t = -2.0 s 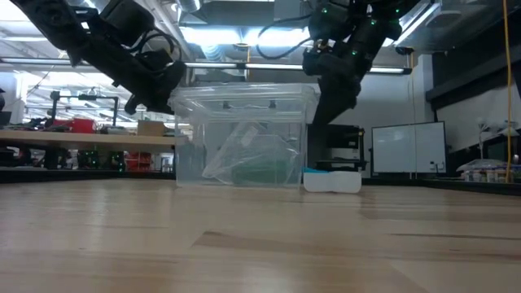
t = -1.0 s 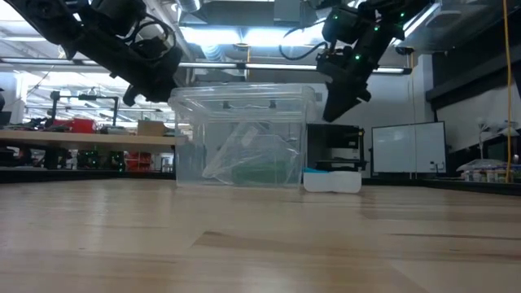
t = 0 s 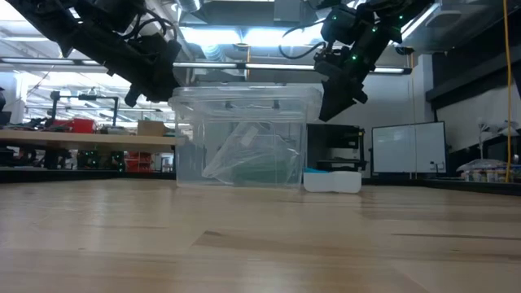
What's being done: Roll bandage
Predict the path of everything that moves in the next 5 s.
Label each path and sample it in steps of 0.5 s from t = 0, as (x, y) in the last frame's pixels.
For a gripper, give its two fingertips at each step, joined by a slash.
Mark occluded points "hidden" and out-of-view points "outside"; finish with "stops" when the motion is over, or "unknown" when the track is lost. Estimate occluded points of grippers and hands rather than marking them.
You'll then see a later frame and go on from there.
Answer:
clear plastic lid: (245, 101) (240, 98) (236, 95) (234, 96) (234, 98) (235, 100) stops
robot's left gripper: (194, 105)/(194, 104) (191, 105)/(191, 105) (185, 106)/(185, 106) (186, 102)/(187, 102) (192, 91)/(192, 91) (194, 86)/(194, 86) (194, 109)/(194, 109) (196, 109)/(197, 109) (198, 57)/(198, 57) (154, 42)/(154, 42) (137, 66)/(137, 65)
robot's right gripper: (318, 116)/(322, 118) (312, 112)/(317, 115) (310, 110)/(314, 114) (312, 112)/(316, 115) (317, 115)/(321, 118) (314, 113)/(318, 116) (314, 113)/(317, 116) (314, 113)/(318, 116) (323, 90)/(326, 93) (352, 45)/(355, 51) (368, 52)/(368, 60)

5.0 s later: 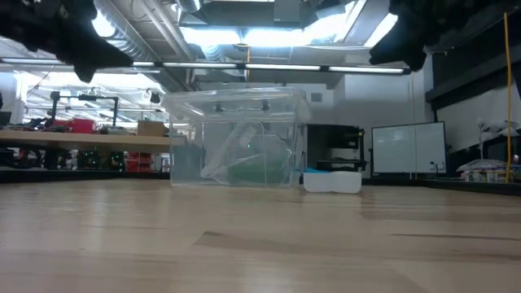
robot's left gripper: (137, 66)/(137, 65) (143, 76)/(143, 76) (143, 77)/(143, 77) (141, 81)/(141, 81) (140, 92)/(140, 91) (140, 92)/(140, 92) (140, 92)/(140, 92) (140, 92)/(140, 92) (140, 92)/(140, 91) (139, 78)/(139, 77) (137, 66)/(137, 66)
robot's right gripper: (368, 52)/(368, 60) (374, 63)/(370, 72) (383, 81)/(378, 90) (393, 99)/(387, 107) (398, 129)/(394, 134) (414, 160)/(410, 164) (415, 161)/(410, 164) (414, 156)/(409, 160) (408, 104)/(403, 111) (412, 71)/(405, 80) (419, 46)/(411, 56)

